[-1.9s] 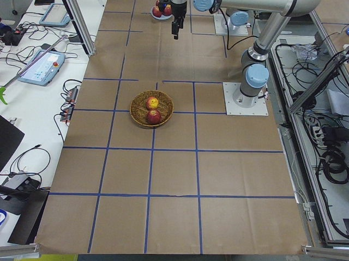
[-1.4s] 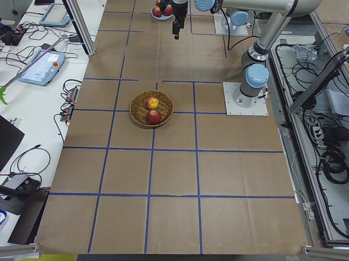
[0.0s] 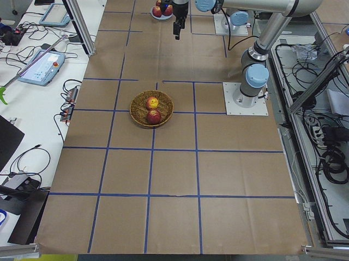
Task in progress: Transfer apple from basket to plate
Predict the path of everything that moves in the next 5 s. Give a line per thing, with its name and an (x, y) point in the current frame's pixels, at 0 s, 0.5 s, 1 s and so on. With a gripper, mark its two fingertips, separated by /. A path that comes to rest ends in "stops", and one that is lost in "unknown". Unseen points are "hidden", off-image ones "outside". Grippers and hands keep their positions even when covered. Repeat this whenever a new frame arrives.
red-yellow apple: (152, 103) (152, 103) (152, 103) (152, 103) (152, 103) (152, 103) (152, 103) (152, 103) (152, 103) (152, 103) (151, 87)
robot's left gripper: (178, 40)/(183, 29) (176, 46)/(184, 37) (176, 69)/(184, 58) (175, 80)/(183, 69) (178, 86)/(185, 74) (168, 99)/(175, 86) (155, 101)/(163, 89) (149, 104)/(158, 93) (148, 108)/(157, 97) (149, 109)/(157, 99) (149, 106)/(154, 99)

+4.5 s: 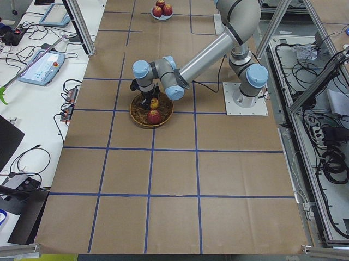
red-yellow apple: (152, 103) (151, 85) (150, 68) (152, 58) (155, 55) (158, 52) stops
robot's left gripper: (149, 109)/(157, 99) (149, 105)/(154, 99) (145, 77)/(149, 71) (152, 58)/(155, 52) (157, 53)/(159, 48) (158, 54)/(160, 49) (159, 55)/(162, 50) (158, 53)/(161, 45) (154, 38)/(158, 30) (163, 26)/(167, 16) (163, 27)/(168, 17)
robot's right gripper: outside outside outside outside outside outside outside outside outside outside (163, 3)/outside

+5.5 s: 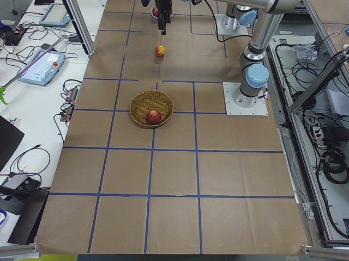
red-yellow apple: (160, 51) (160, 51) (160, 51) (160, 51) (160, 48) (158, 28) (156, 8) hidden hidden hidden hidden
robot's right gripper: (161, 25)/(162, 17) (162, 40)/(162, 32) (160, 48)/(160, 40) (159, 54)/(159, 45) (159, 54)/(159, 48) (155, 42)/(155, 38) (154, 10)/(154, 6) outside outside (160, 2)/outside (161, 3)/outside

